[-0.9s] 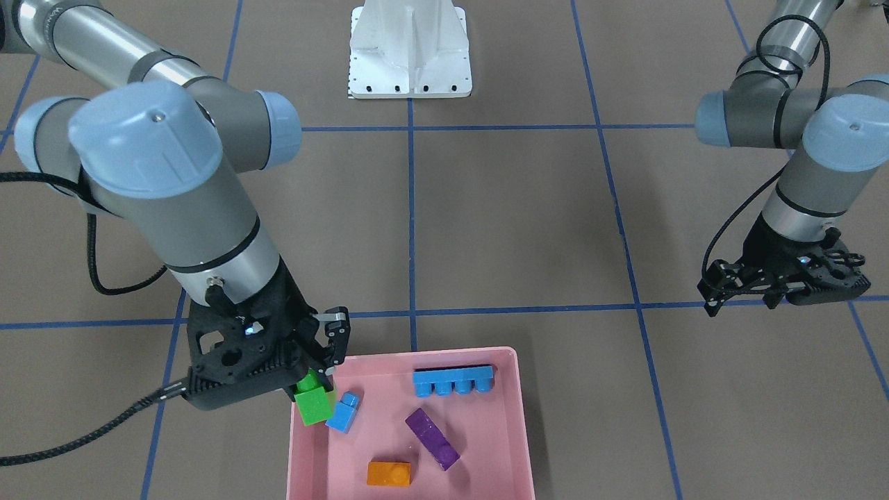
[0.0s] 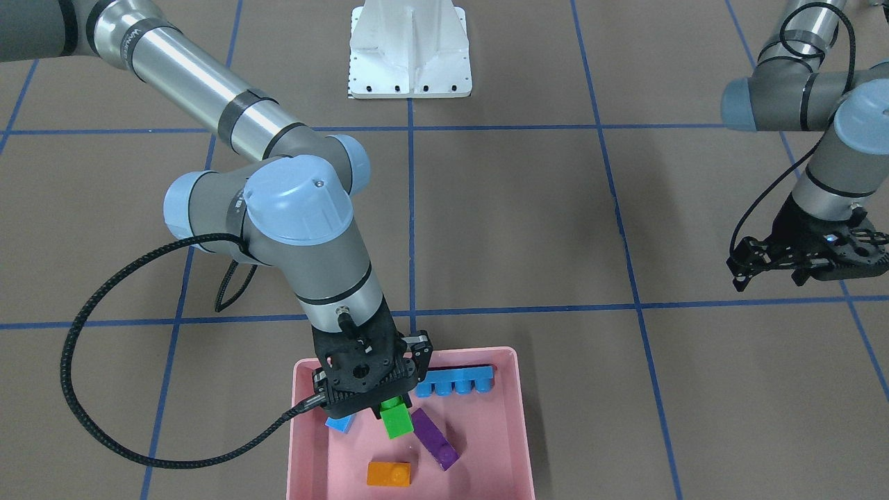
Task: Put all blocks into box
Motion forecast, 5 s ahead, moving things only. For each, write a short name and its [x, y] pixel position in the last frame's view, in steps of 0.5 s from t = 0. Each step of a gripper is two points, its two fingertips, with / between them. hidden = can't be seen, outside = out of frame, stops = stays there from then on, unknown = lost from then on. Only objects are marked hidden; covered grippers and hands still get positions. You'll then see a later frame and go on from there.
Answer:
green block: [396, 418] [390, 415] [383, 411] stops
robot's left gripper: [794, 283]/[738, 287] [791, 276]/[736, 280] [800, 264]/[744, 263] [870, 246]/[810, 238] outside/[885, 220] outside outside outside outside outside outside
robot's right gripper: [409, 402]/[382, 413] [417, 400]/[349, 422] [316, 363]/[238, 377] [148, 319]/[68, 334] [20, 292]/outside outside outside outside outside outside outside

